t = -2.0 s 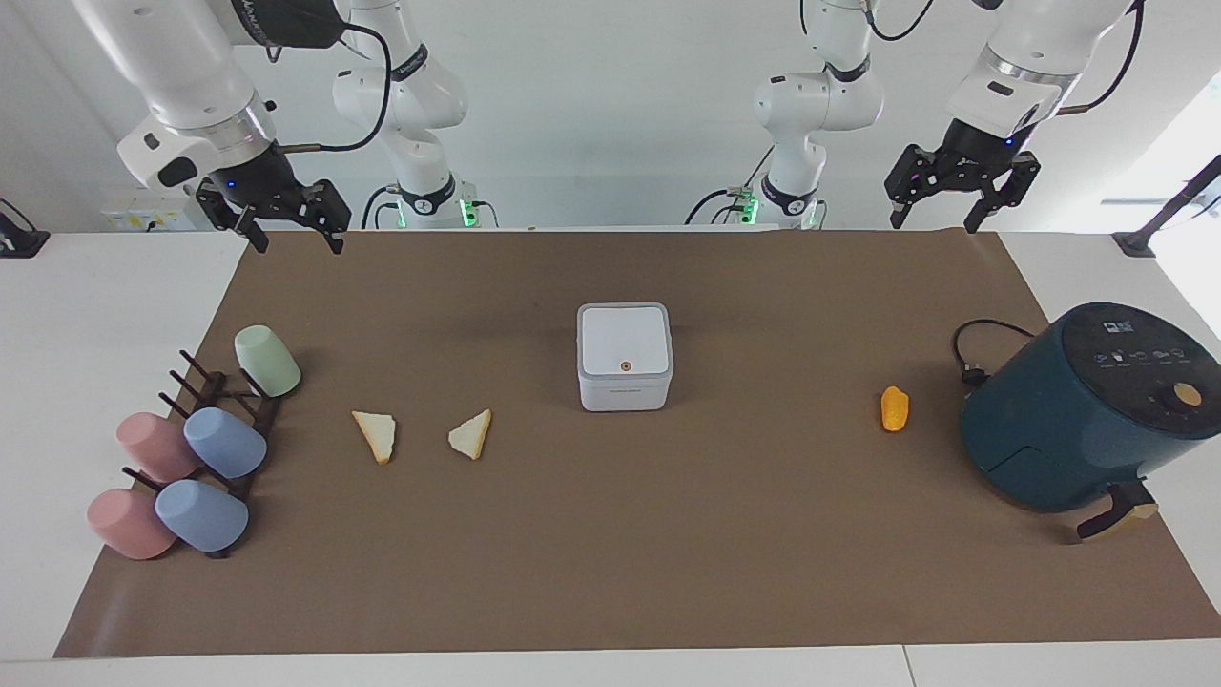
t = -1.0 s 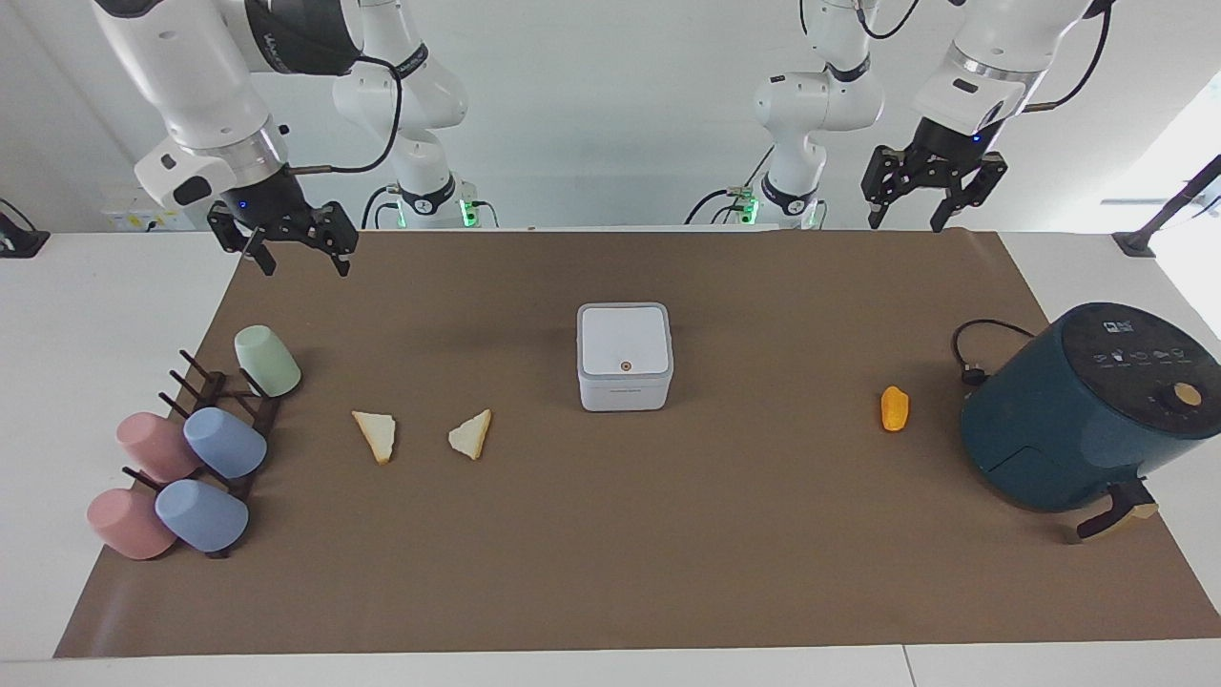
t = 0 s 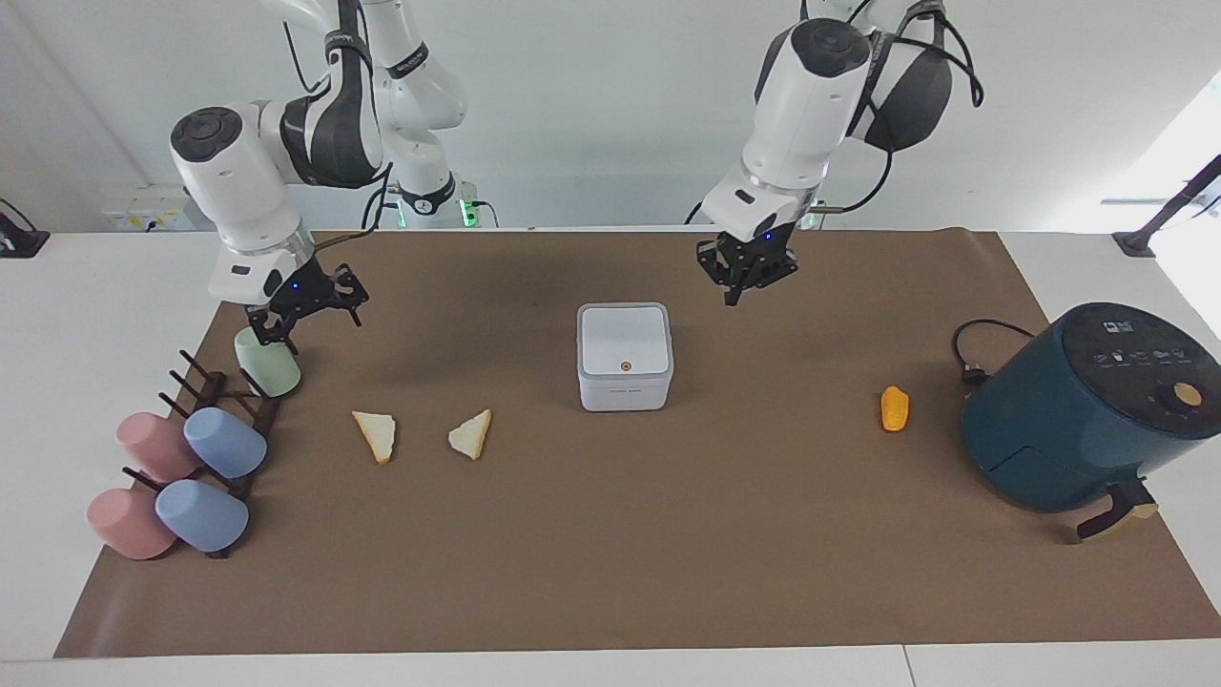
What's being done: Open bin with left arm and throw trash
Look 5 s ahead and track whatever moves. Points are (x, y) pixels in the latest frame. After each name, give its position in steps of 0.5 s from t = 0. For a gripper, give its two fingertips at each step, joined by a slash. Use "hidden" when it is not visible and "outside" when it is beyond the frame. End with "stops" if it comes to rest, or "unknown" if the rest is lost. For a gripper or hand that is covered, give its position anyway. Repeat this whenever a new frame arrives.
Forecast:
triangular bread piece: (376, 435) (376, 435) (376, 435) (376, 435) (376, 435) (378, 435) (383, 433) (356, 400) (343, 353) (340, 341) (340, 338)
robot's left gripper: (719, 310)/(719, 310) (658, 352)/(659, 352) (639, 372)/(639, 372) (632, 375)/(633, 374) (630, 375)/(631, 375) (629, 375)/(629, 375) (627, 374)/(628, 374) (627, 374)/(628, 374) (628, 374)/(628, 374) (627, 374)/(628, 374) (639, 366)/(640, 366)
robot's right gripper: (297, 355)/(354, 327) (312, 391)/(355, 352) (324, 405)/(356, 361) (341, 428)/(368, 384) (344, 435)/(369, 395) (360, 421)/(364, 414) (355, 416)/(356, 413) (342, 381)/(344, 379) (338, 330)/(340, 328) (341, 311)/(343, 310) (341, 311)/(344, 310)

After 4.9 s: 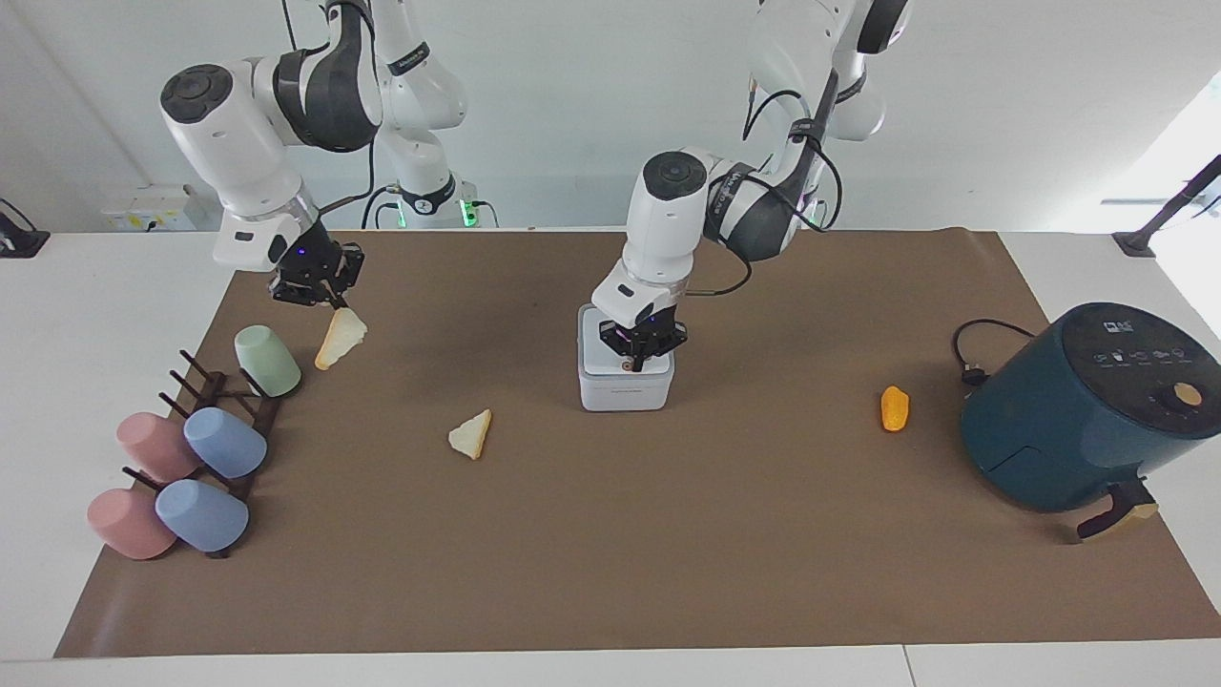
triangular bread piece: (340, 338) (345, 337) (413, 332) (507, 341) (582, 341) (615, 334) (617, 335) (619, 347) (622, 358) stops
robot's left gripper: (634, 371)/(635, 371) (669, 325)/(669, 325) (755, 262)/(755, 262) (875, 245)/(892, 247) (891, 234)/(958, 236) (899, 230)/(966, 230) (889, 234)/(956, 234) (885, 249)/(950, 249) (909, 292)/(974, 294) (905, 407)/(964, 416) (903, 425)/(960, 439)
robot's right gripper: (341, 311)/(344, 310) (341, 311)/(344, 310) (418, 306)/(421, 305) (539, 317)/(542, 316) (610, 316)/(612, 316) (622, 306)/(624, 305) (623, 304)/(625, 304) (610, 306)/(638, 299) (584, 318)/(639, 305) (495, 377)/(551, 368) (453, 392)/(508, 389)

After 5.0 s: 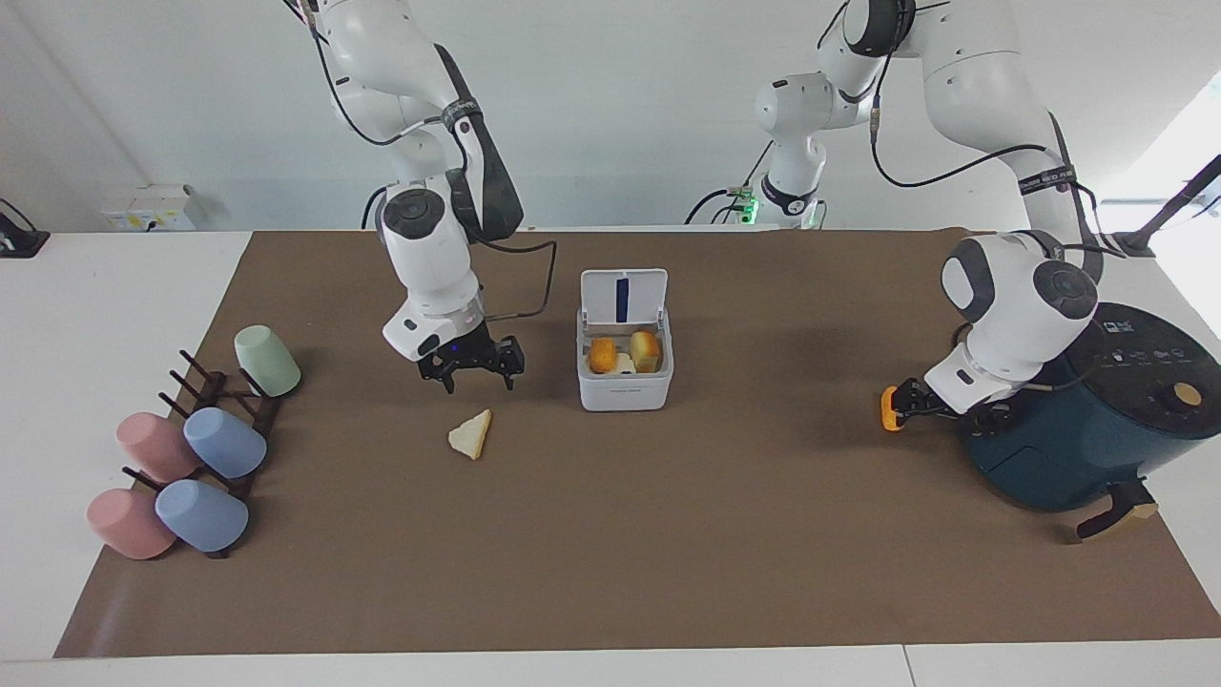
triangular bread piece: (471, 435) (471, 435) (471, 435) (467, 437) (466, 437) (448, 409) (431, 377) (415, 340) (458, 321) (535, 317) (596, 326)
small orange food piece: (893, 408) (893, 409) (893, 410) (904, 408) (859, 384) (711, 358) (636, 350) (621, 364) (606, 368) stops
robot's left gripper: (904, 425)/(961, 438) (882, 421)/(935, 435) (882, 421)/(914, 430) (899, 419)/(919, 424) (797, 388)/(818, 391) (636, 352)/(657, 355) (626, 362)/(647, 364) (614, 351)/(669, 359) (734, 348)/(795, 349) (873, 294)/(938, 295) (896, 252)/(964, 253)
robot's right gripper: (454, 391)/(508, 388) (456, 404)/(507, 411) (462, 413)/(506, 421) (479, 420)/(487, 422) (481, 423)/(484, 423) (462, 399)/(466, 399) (444, 345)/(449, 346) (429, 309)/(434, 309) (469, 301)/(474, 301) (574, 302)/(579, 302) (626, 314)/(630, 315)

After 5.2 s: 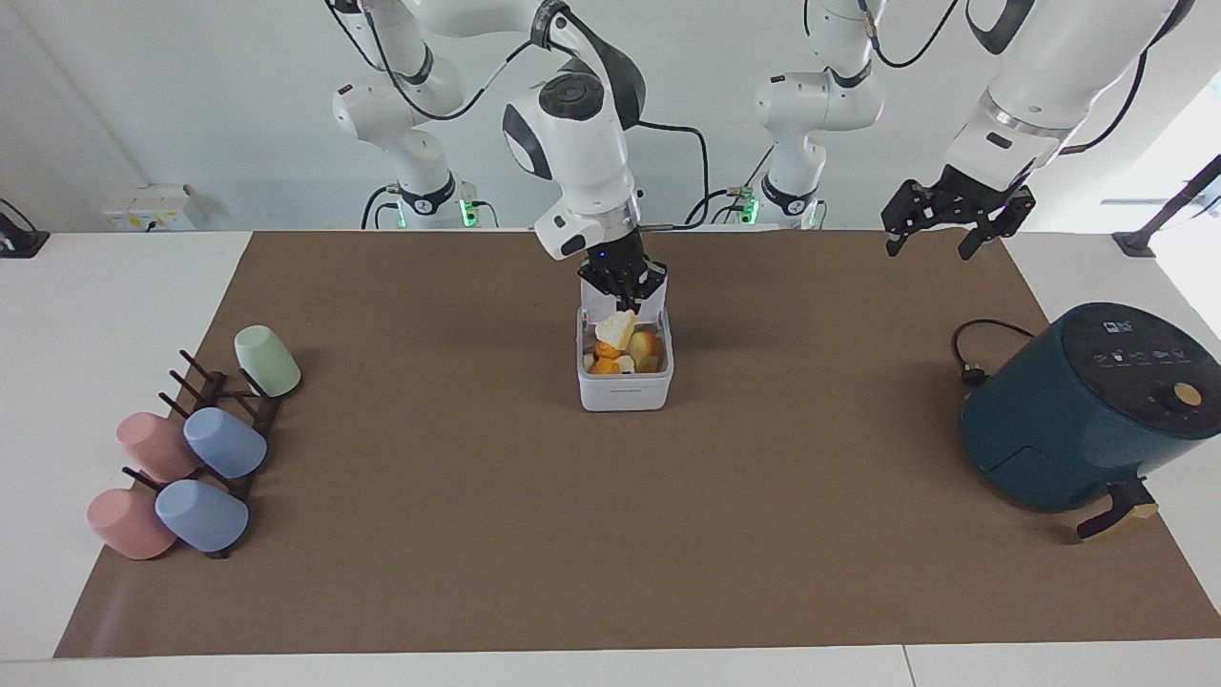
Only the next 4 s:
triangular bread piece: (616, 330) (626, 346) stops
robot's right gripper: (631, 311)/(636, 312) (629, 306)/(648, 309) (603, 305)/(656, 311) (517, 348)/(575, 351) (406, 349)/(467, 352) (326, 315)/(393, 316) (283, 264)/(354, 267) (271, 228)/(343, 232) (259, 228)/(330, 233)

